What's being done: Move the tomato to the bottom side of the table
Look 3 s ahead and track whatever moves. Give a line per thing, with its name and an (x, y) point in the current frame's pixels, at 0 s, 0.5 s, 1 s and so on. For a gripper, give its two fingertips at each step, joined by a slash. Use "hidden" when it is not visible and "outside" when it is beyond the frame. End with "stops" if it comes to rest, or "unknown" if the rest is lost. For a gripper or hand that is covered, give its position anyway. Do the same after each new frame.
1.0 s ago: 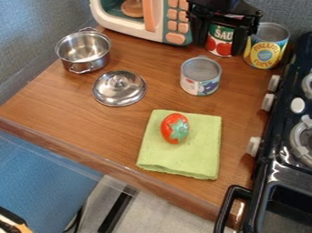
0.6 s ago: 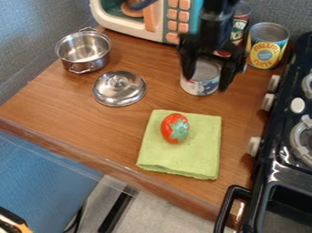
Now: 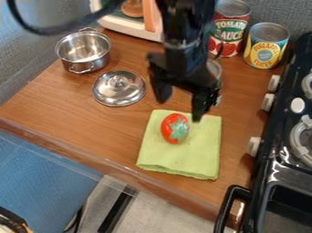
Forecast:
red toy tomato: (175, 128) (175, 128) (178, 121) (156, 87) (102, 80) (85, 98) (70, 105)
black robot gripper: (162, 101)/(196, 120) (157, 127)/(189, 146) (161, 120)/(192, 139) (139, 90)/(174, 103) (86, 83)/(118, 96) (72, 101)/(100, 112) (57, 109)/(84, 120)

